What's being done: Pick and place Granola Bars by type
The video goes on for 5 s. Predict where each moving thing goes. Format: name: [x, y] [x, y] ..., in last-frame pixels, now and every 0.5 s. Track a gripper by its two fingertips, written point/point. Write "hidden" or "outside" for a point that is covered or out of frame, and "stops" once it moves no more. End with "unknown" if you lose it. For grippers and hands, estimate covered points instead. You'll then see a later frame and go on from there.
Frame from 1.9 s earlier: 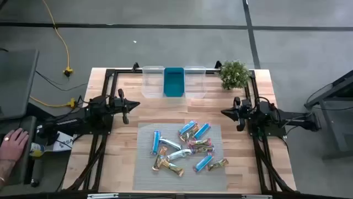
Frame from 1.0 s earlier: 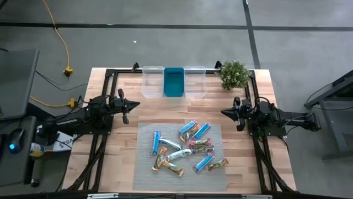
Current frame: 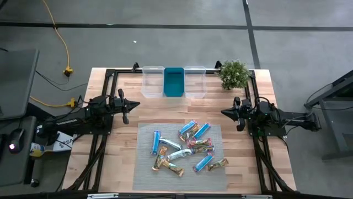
robot's left gripper: [140, 104]/[140, 104] [140, 104]/[140, 104] [140, 102]/[140, 102] [140, 101]/[140, 101] [138, 98]/[138, 99] [126, 86]/[127, 92] [133, 87]/[133, 94] [141, 101]/[139, 107] [164, 104]/[162, 110] [171, 110]/[171, 114] [179, 110]/[180, 115]

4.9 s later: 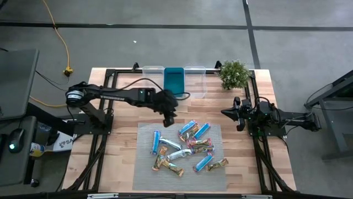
blue granola bar: [188, 127] [188, 127] [188, 127] [188, 127] [188, 127] [188, 127] [187, 127] [185, 126] [184, 122] [181, 113] [164, 93]
robot's left gripper: [176, 111]/[177, 116] [190, 114]/[190, 119] [191, 119]/[192, 124] [184, 117]/[186, 122] [185, 121]/[188, 129] [186, 120]/[189, 128] [185, 123]/[187, 131] [185, 124]/[187, 130] [186, 126]/[186, 129] [182, 110]/[183, 113] [158, 77]/[160, 79]

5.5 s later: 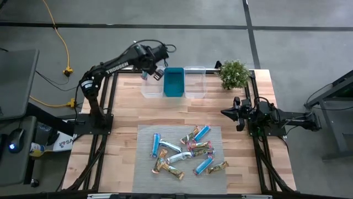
blue granola bar: [147, 72] [148, 78] [149, 81] [151, 86] stops
robot's left gripper: [148, 66]/[150, 68] [151, 75]/[153, 76] [149, 81]/[151, 81] [149, 79]/[153, 80] [154, 73]/[160, 77] [180, 88]/[179, 96] [191, 111]/[188, 120] [194, 135]/[190, 143] [195, 142]/[192, 150] [200, 140]/[197, 149] [199, 142]/[196, 150]

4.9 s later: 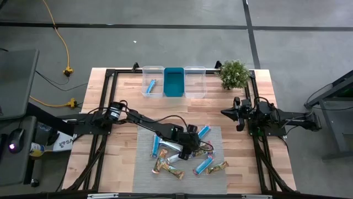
pink granola bar: [200, 145] [200, 145] [201, 145] [201, 144] [200, 145] [202, 134] hidden hidden hidden [154, 74] [154, 78]
robot's left gripper: [198, 141]/[195, 150] [198, 141]/[196, 149] [197, 141]/[195, 150] [196, 144]/[194, 150] [196, 146]/[195, 148] [203, 134]/[202, 137] [200, 113]/[200, 116] [181, 77]/[181, 80] [153, 51]/[155, 53] [152, 70]/[154, 71] [150, 80]/[153, 81]

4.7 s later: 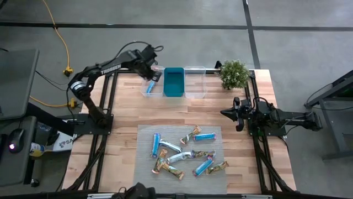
pink granola bar: [154, 74] [154, 81] [156, 83] [158, 85] hidden hidden hidden [158, 85] stops
robot's left gripper: [150, 77]/[152, 77] [151, 81]/[153, 81] [152, 81]/[155, 82] [157, 79]/[164, 83] [173, 90]/[179, 97] [187, 107]/[188, 117] [194, 114]/[191, 125] [201, 126]/[197, 136] [205, 126]/[202, 136] [209, 127]/[206, 136] [208, 127]/[207, 136]

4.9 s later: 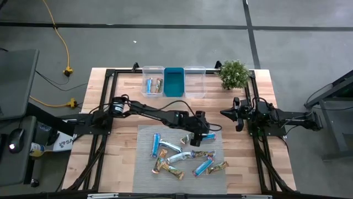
blue granola bar: [205, 137] [205, 137] [205, 137] [205, 136] [205, 136] [205, 136] [205, 137] [205, 137] [208, 134] [205, 128] [198, 92]
robot's left gripper: [209, 127]/[207, 136] [207, 129]/[206, 138] [207, 131]/[206, 140] [207, 133]/[206, 142] [206, 134]/[205, 142] [206, 134]/[205, 142] [205, 135]/[204, 142] [205, 138]/[204, 141] [210, 135]/[210, 138] [206, 128]/[205, 131] [197, 91]/[197, 94]

